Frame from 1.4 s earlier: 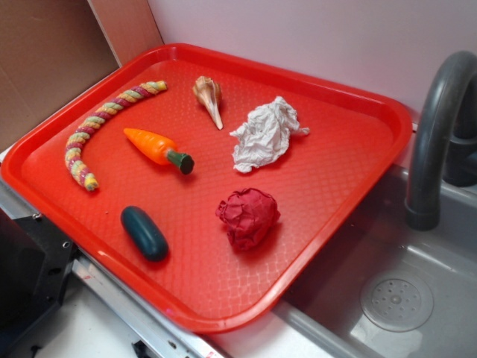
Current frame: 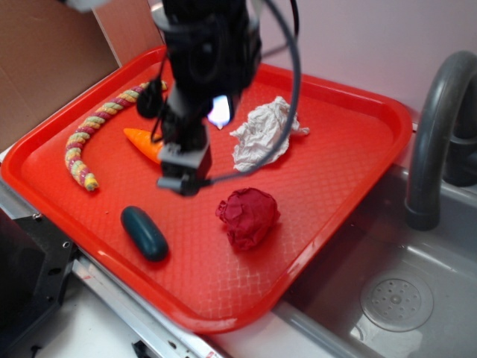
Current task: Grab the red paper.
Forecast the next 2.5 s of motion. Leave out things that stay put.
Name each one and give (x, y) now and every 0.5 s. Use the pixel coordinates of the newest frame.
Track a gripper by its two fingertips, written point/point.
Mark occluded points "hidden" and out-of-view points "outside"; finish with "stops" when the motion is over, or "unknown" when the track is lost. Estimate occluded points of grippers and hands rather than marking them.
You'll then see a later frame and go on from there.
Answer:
crumpled red paper: (248, 218) (248, 218) (256, 218) (262, 217) (229, 145) (195, 75)
robot's right gripper: (231, 127)/(205, 182) (249, 181)/(214, 229) (274, 203)/(241, 249) (274, 215)/(250, 249) (252, 176)/(244, 214) (164, 52)/(181, 83)

